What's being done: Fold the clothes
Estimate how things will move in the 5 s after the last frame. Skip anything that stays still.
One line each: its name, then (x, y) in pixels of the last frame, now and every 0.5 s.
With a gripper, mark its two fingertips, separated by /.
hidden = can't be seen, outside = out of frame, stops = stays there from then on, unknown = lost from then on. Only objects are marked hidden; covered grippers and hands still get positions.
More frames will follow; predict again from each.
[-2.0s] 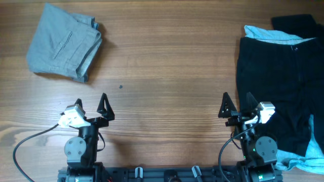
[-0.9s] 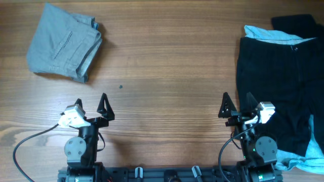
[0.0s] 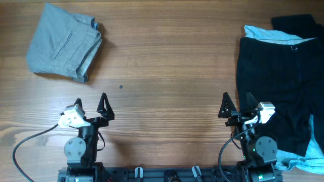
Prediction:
black shorts: (285, 94) (285, 94) (285, 94) (285, 94) (285, 94) (210, 90) (189, 84) (168, 77) (151, 72) (151, 72) (154, 72)
robot's left gripper: (80, 99)/(103, 94) (65, 65)/(94, 59) (90, 52)/(115, 45) (91, 53)/(116, 45) (87, 55)/(112, 48) (35, 50)/(70, 38) (127, 42)/(144, 42) (175, 61)/(175, 61) (112, 46)/(113, 45) (112, 41)/(121, 38) (108, 47)/(125, 43)
robot's right gripper: (226, 93)/(248, 93) (245, 68)/(272, 72) (231, 29)/(257, 35) (237, 52)/(244, 54) (247, 54)/(247, 54) (127, 69)/(139, 62) (233, 20)/(254, 31) (240, 34)/(261, 47) (224, 55)/(240, 63) (212, 74)/(212, 74) (224, 52)/(230, 58)

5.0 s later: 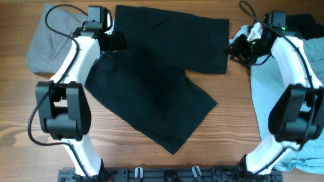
black shorts: (154, 72) (162, 73) (181, 76) (184, 77) (184, 77) (184, 77) (184, 77) (184, 76) (185, 77) (184, 72) (180, 58)
robot's left gripper: (108, 47)/(125, 43) (100, 33)/(121, 29) (98, 45)/(122, 40) (70, 78)/(92, 67) (107, 114)/(118, 104) (116, 105)/(116, 105) (116, 104)/(116, 104) (116, 104)/(116, 103) (115, 104)/(116, 103) (116, 103)/(116, 102) (98, 95)/(98, 95)
robot's right gripper: (224, 52)/(230, 58) (206, 97)/(212, 98) (243, 77)/(252, 82) (223, 106)/(235, 115) (214, 125)/(224, 135) (219, 139)/(231, 152) (224, 148)/(230, 158) (222, 137)/(230, 148) (224, 139)/(232, 153) (225, 141)/(226, 141) (240, 86)/(241, 87)

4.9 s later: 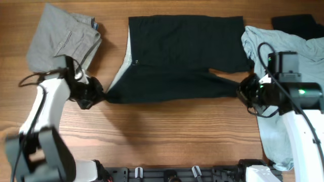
black shorts: (180, 59) (178, 57) (170, 54) (164, 53) (178, 69) (182, 72) (184, 72) (191, 71) (193, 71) (190, 71) (185, 74)
robot's left gripper: (106, 97)/(106, 97) (95, 68)/(95, 68) (98, 44)/(98, 44) (90, 61)/(103, 46) (94, 74)/(110, 63) (105, 54)/(120, 51) (106, 61)/(122, 57) (107, 61)/(122, 57) (106, 64)/(124, 59) (125, 74)/(125, 74) (107, 78)/(121, 72)
robot's right gripper: (237, 91)/(238, 92) (237, 40)/(238, 40) (227, 26)/(229, 27) (216, 59)/(231, 70) (232, 97)/(234, 98) (225, 63)/(236, 70) (227, 56)/(237, 62) (245, 44)/(245, 45) (238, 63)/(252, 71) (235, 82)/(243, 88) (236, 103)/(238, 106)

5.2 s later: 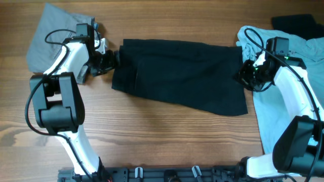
black shorts: (183, 75) (183, 75) (183, 76) (182, 77) (182, 77) (181, 77) (181, 77) (181, 76) (183, 76) (181, 71) (180, 66)
robot's left gripper: (107, 71)/(124, 65) (122, 66)/(135, 64) (115, 52)/(115, 52) (172, 47)/(172, 47) (190, 69)/(202, 70) (183, 56)/(183, 56) (189, 65)/(189, 65) (149, 55)/(158, 55) (162, 73)/(162, 73) (143, 65)/(148, 63) (158, 70)/(158, 70)
robot's right gripper: (234, 77)/(238, 81) (220, 91)/(221, 92) (224, 90)/(224, 90) (229, 80)/(229, 80) (230, 81)/(231, 82) (227, 77)/(232, 80) (222, 67)/(226, 69) (198, 70)/(199, 71) (206, 63)/(209, 63) (217, 85)/(217, 85) (218, 65)/(219, 66)

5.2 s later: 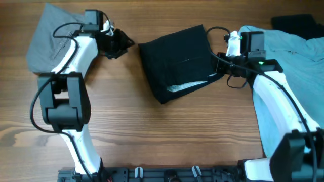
black shorts: (180, 63) (180, 63) (154, 47) (114, 22) (70, 19) (62, 29) (61, 29) (61, 31) (64, 33) (67, 37) (66, 38)
robot's left gripper: (129, 50)/(136, 43) (145, 80)/(162, 69) (171, 72)/(173, 71) outside (59, 26)/(64, 17) (35, 52)/(47, 31) (72, 59)/(90, 53) (83, 66)/(87, 64) (79, 55)/(86, 52) (70, 58)/(77, 51) (8, 59)/(44, 44)
robot's right gripper: (211, 62)/(212, 62) (205, 73)/(206, 73) (204, 74)/(204, 74) (207, 68)/(207, 68) (207, 72)/(207, 72) (207, 75)/(207, 75) (208, 76)/(208, 77) (208, 78)/(209, 78) (208, 78)/(209, 78) (210, 75)/(210, 75) (235, 33)/(268, 26)

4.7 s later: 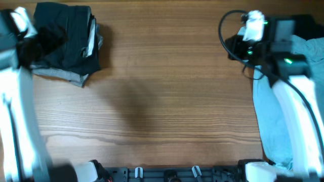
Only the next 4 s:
robot's left gripper: (41, 45)/(64, 30) (2, 75)/(42, 62) (2, 76)/(42, 62) (2, 76)/(43, 62) (2, 76)/(43, 62) (9, 68)/(52, 59) (89, 90)/(116, 96) (98, 96)/(121, 100) (98, 96)/(121, 100)
robot's right gripper: (228, 39)/(230, 39) (234, 34)/(266, 28) (263, 55)/(307, 48) (234, 97)/(263, 95) (231, 94)/(259, 91) stops

